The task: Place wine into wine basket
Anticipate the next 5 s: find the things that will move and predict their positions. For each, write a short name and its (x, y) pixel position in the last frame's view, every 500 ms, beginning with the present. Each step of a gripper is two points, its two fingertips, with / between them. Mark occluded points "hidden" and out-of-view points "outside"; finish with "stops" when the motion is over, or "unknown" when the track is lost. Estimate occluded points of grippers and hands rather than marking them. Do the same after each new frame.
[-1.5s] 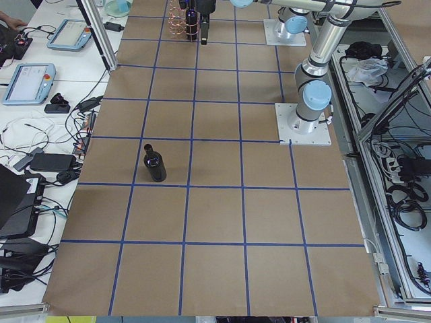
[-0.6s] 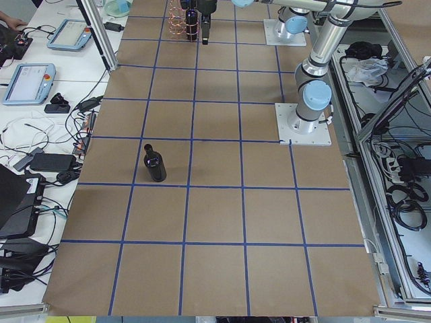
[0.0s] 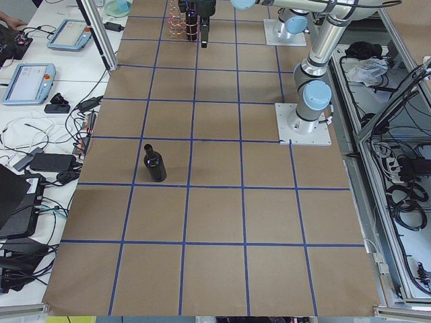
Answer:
dark wine bottle: (155, 164) (155, 164) (155, 164) (155, 164) (155, 164) (155, 164) (155, 163) (155, 162) (155, 158) (154, 135) (164, 115)
robot's left gripper: (204, 48)/(204, 34) (193, 75)/(194, 59) (183, 111)/(182, 93) (166, 142)/(166, 122) (154, 158)/(155, 138) (151, 163)/(152, 145) (151, 163)/(152, 147) (151, 158)/(152, 151) (152, 154)/(152, 147) (150, 128)/(151, 121) (156, 94)/(156, 88)

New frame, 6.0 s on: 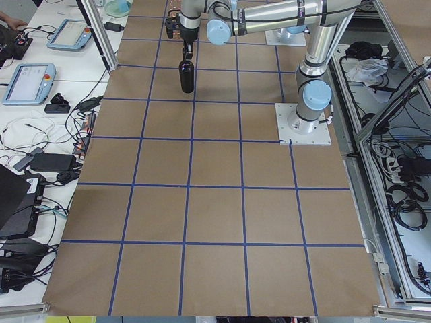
dark wine bottle: (187, 73) (199, 77) (204, 78) (208, 79) (210, 80) stops
robot's left gripper: (187, 63)/(187, 58) (200, 66)/(199, 62) (204, 69)/(203, 64) (207, 69)/(207, 64) (209, 69)/(208, 65) (209, 70)/(208, 66) (210, 71)/(209, 64) (213, 68)/(210, 55) (204, 55)/(201, 41) (192, 67)/(191, 52) (191, 83)/(191, 66)

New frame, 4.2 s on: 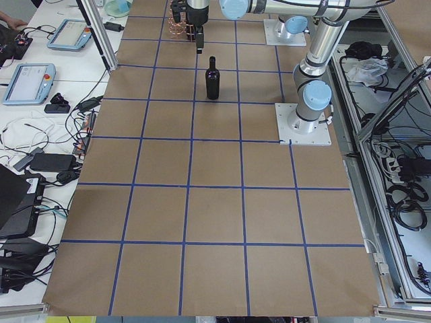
robot's left gripper: (199, 54)/(197, 40) (191, 76)/(191, 60) (192, 83)/(192, 67) stops
robot's right gripper: outside outside outside outside outside outside (207, 13)/(214, 6) (203, 33)/(210, 24) (202, 52)/(209, 42) (205, 63)/(210, 53) (209, 67)/(213, 58)

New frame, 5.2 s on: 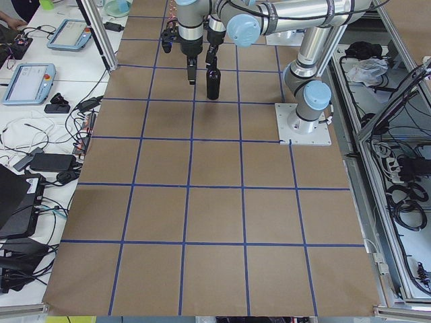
dark wine bottle: (213, 81) (213, 82) (214, 71) (215, 54) (216, 29) (216, 8) hidden hidden hidden hidden hidden
robot's left gripper: (193, 84)/(193, 68) (193, 84)/(193, 68) (193, 84)/(193, 68) (193, 84)/(193, 68) (192, 83)/(193, 67) (193, 73)/(193, 57) (197, 52)/(196, 38) (201, 41)/(199, 27) (203, 41)/(201, 27) (203, 42)/(203, 29) (200, 46)/(204, 35)
robot's right gripper: (209, 67)/(213, 59) (211, 67)/(213, 63) (214, 63)/(216, 59) (213, 37)/(214, 33) (214, 1)/outside outside outside outside outside stops

